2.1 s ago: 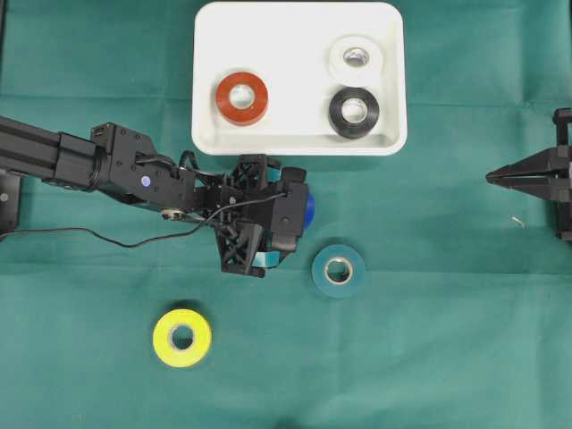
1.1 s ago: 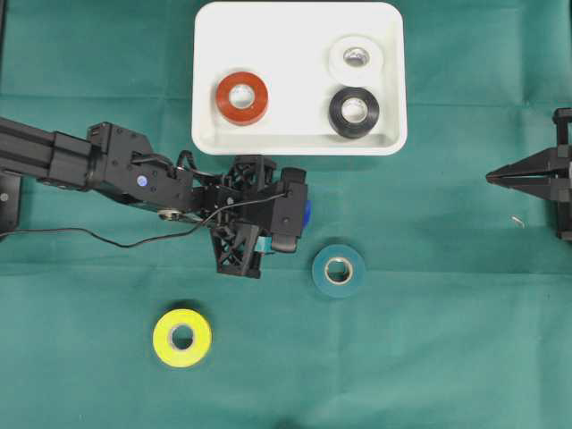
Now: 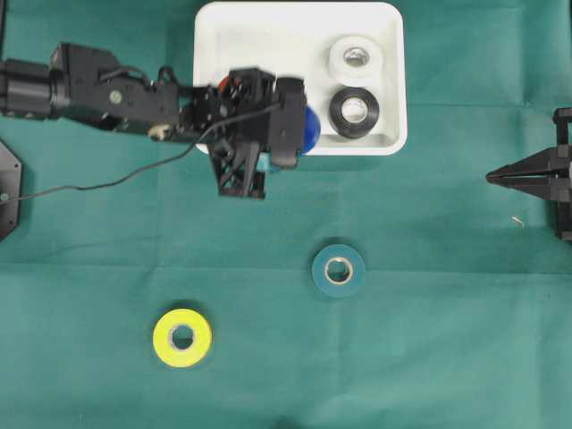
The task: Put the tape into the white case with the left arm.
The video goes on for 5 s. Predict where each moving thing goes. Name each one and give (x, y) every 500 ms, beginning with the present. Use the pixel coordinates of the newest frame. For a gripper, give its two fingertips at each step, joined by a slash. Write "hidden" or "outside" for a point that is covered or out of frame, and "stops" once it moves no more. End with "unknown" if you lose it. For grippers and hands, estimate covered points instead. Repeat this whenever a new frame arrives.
blue tape roll: (291, 129) (297, 76) (299, 53) (299, 59) stops
robot's left gripper: (295, 143)/(294, 160) (304, 86)/(303, 103) (306, 59)/(306, 75) (304, 46)/(306, 90) (298, 41)/(301, 100) (277, 80)/(273, 143) (242, 135)/(237, 198) (231, 147)/(225, 212) (196, 149)/(190, 215) (180, 157)/(173, 223) (184, 161)/(176, 227)

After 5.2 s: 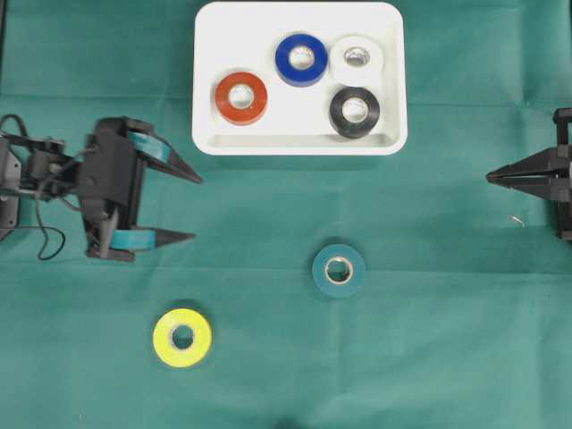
teal tape roll: (339, 271) (339, 271) (339, 271) (339, 271) (339, 271) (339, 271) (335, 275) (331, 281) (326, 285) (312, 237) (303, 186)
robot's left gripper: (200, 175)/(190, 241) (260, 197)/(249, 262) (295, 235)/(279, 299) (319, 246)/(304, 309) (334, 263)/(318, 323) (340, 271)/(323, 329) (347, 272)/(329, 329) (341, 290)/(337, 305) (334, 291)/(329, 306) (312, 270)/(307, 286) (309, 196)/(306, 212)

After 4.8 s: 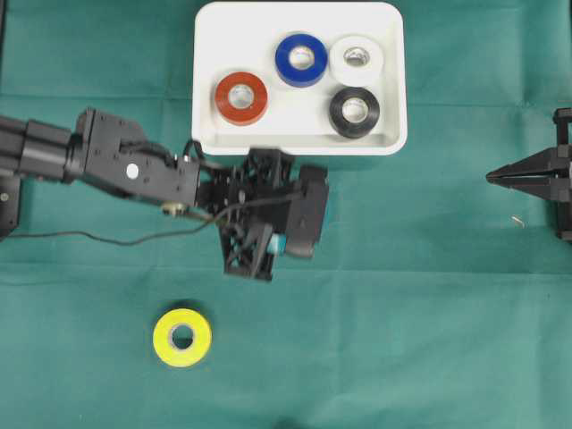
teal tape roll: (304, 210) (303, 154) (299, 107) stops
robot's left gripper: (307, 225)/(304, 241) (309, 166)/(306, 181) (303, 119)/(303, 134) (304, 118)/(302, 135) (306, 99)/(301, 158) (293, 121)/(284, 183) (248, 130)/(241, 196) (209, 140)/(202, 208) (186, 143)/(179, 213) (161, 202)/(140, 271) (118, 215)/(90, 283)

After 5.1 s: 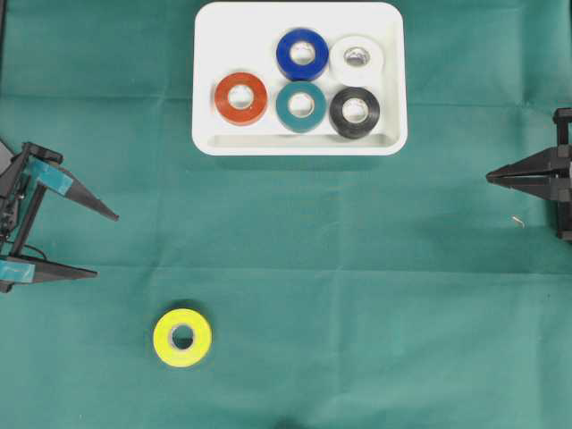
yellow tape roll: (182, 338) (182, 338) (182, 338) (182, 338) (182, 338) (183, 336) (181, 335) (176, 332) (193, 282) (222, 180) (241, 88)
robot's left gripper: (115, 214)/(87, 282) (148, 237)/(120, 300) (184, 267)/(156, 326) (198, 283)/(169, 340) (209, 289)/(182, 345) (205, 298)/(185, 337) (198, 313)/(191, 326) (186, 314)/(179, 329) (205, 265)/(199, 280) (223, 157)/(223, 172) (237, 58)/(241, 72)

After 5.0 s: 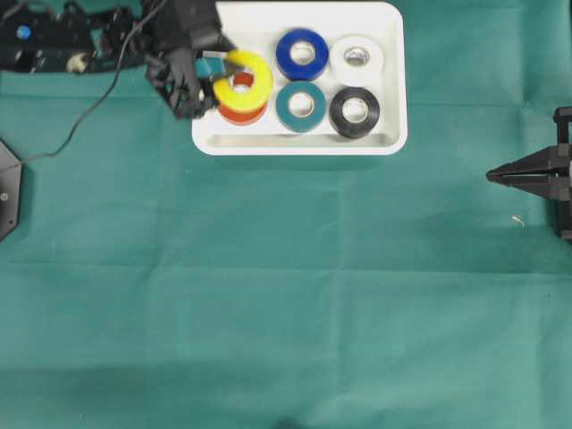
yellow tape roll: (242, 81) (242, 41) (241, 45) (241, 51) stops
robot's left gripper: (237, 53)/(241, 67) (235, 8)/(241, 21) (229, 1)/(243, 31) outside/(232, 49) (199, 74)/(208, 139) (173, 132)/(172, 200) (133, 155)/(122, 226) (85, 147)/(73, 219) (76, 143)/(64, 215) (80, 151)/(69, 220) (82, 152)/(72, 219)

